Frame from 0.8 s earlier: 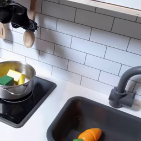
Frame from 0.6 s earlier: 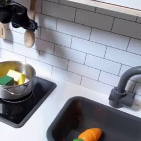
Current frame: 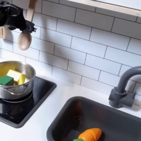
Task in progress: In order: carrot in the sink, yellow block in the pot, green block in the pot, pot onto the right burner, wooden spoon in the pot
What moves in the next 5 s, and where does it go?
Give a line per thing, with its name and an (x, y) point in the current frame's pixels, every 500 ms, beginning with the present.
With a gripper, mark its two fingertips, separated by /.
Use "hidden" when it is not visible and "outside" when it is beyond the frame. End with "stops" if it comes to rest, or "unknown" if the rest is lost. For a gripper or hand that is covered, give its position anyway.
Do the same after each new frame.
wooden spoon: (28, 25) (27, 24) (26, 24) (35, 23) (38, 23) (31, 22) (35, 23) (37, 24) (35, 24) (33, 23) (32, 23)
gripper: (27, 25)/(31, 26) (25, 23)/(29, 25) (26, 21)/(30, 22) (31, 11)/(33, 12) (34, 12)/(34, 12) (29, 18)/(35, 21) (23, 19)/(37, 23) (23, 18)/(38, 22) (28, 26)/(41, 29) (30, 26)/(42, 29) (32, 26)/(37, 28)

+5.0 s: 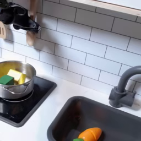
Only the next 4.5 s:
wooden spoon: (32, 23) (33, 25) (33, 25) (32, 25) (28, 29) (24, 34) (19, 40) (18, 47) (18, 54) (18, 59)
gripper: (32, 26)/(37, 28) (33, 28)/(38, 29) (33, 27)/(37, 28) (33, 25)/(37, 27) (27, 17)/(31, 19) (24, 18)/(28, 20) (19, 39)/(23, 41) (14, 52)/(18, 54) (15, 56)/(19, 57) (15, 55)/(23, 59)

